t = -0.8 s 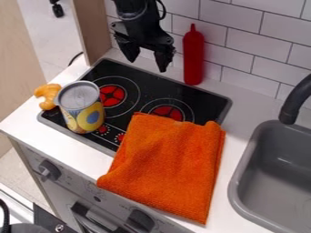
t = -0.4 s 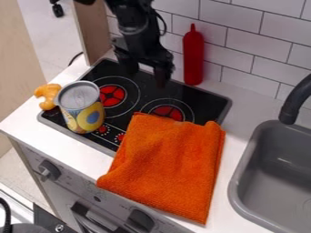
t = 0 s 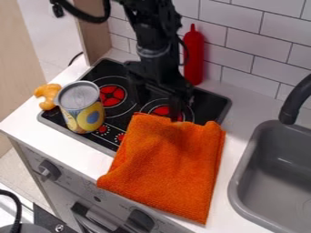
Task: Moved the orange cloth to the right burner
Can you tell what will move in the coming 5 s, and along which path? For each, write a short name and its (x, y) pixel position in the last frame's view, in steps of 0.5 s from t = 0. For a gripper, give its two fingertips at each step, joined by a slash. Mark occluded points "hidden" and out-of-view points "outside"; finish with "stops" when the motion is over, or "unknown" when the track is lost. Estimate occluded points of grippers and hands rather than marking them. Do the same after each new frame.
orange cloth: (166, 164) (166, 164) (166, 163) (167, 162) (172, 150) (178, 135) (189, 113) (189, 111) (182, 117) (179, 120) (179, 120)
black robot gripper: (141, 105)/(175, 120) (148, 126)/(172, 136) (155, 146)/(168, 152) (161, 162)/(166, 164) (175, 138)/(180, 139) (186, 119)/(190, 120) (196, 99)/(200, 100) (195, 96)/(199, 97) (178, 87)/(183, 89) (175, 81)/(179, 82) (167, 89)/(171, 90)

